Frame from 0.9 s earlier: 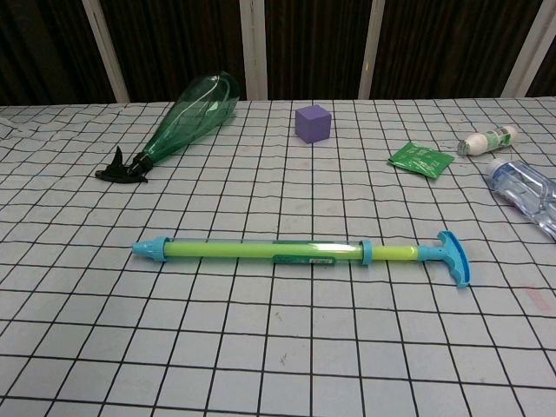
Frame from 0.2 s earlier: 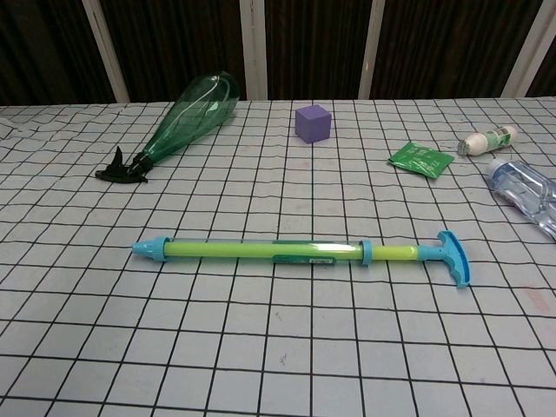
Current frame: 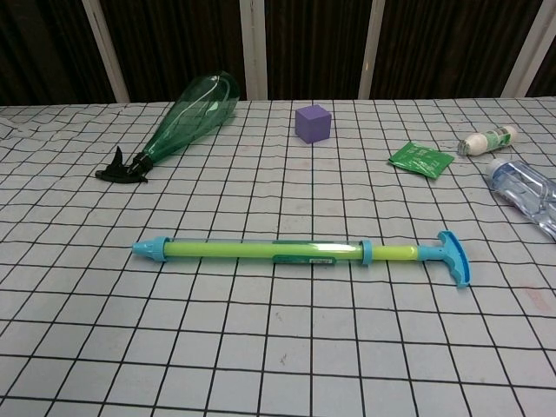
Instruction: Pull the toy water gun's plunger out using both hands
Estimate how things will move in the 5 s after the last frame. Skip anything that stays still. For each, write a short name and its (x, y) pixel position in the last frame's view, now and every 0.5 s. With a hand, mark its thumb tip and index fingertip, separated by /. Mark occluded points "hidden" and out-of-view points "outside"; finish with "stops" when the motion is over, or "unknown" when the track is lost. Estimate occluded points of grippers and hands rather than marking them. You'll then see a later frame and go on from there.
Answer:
left robot hand: outside outside outside outside outside outside outside (33, 199)/(69, 134) (114, 231)/(138, 184) (167, 256)/(180, 223) (179, 259)/(183, 236)
right robot hand: outside (554, 222)/(551, 170) (441, 271)/(427, 232) (426, 270)/(418, 240) (424, 268)/(419, 244) (422, 267)/(419, 248) (419, 263)/(417, 244) (418, 263)/(415, 244) (417, 263)/(415, 244) (421, 264)/(418, 245) (425, 265)/(423, 247)

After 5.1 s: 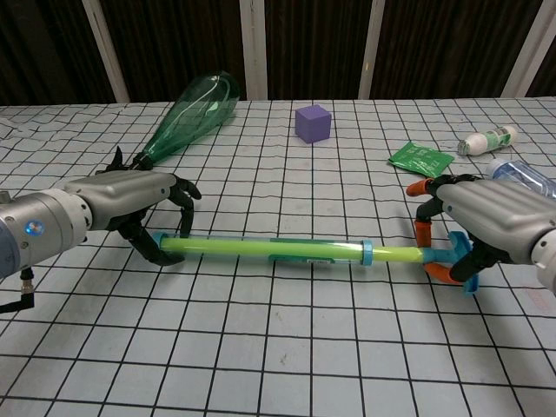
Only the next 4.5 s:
green and blue toy water gun: (306, 250) (294, 241) (287, 225) (287, 209) (295, 209) (304, 208) (313, 235) (311, 246) stops
left robot hand: (182, 259)/(183, 239) (170, 254)/(171, 234) (120, 241)/(122, 221) (79, 222)/(82, 201) (73, 226)/(75, 206) (76, 227)/(77, 206) (83, 239)/(115, 185) (65, 242)/(101, 156) (0, 204)/(10, 122) outside
right robot hand: (426, 266)/(424, 248) (434, 253)/(432, 234) (460, 231)/(460, 214) (501, 224)/(501, 205) (529, 219)/(528, 201) (539, 215)/(539, 197) (552, 219)/(522, 169) (554, 208)/(554, 152) outside outside

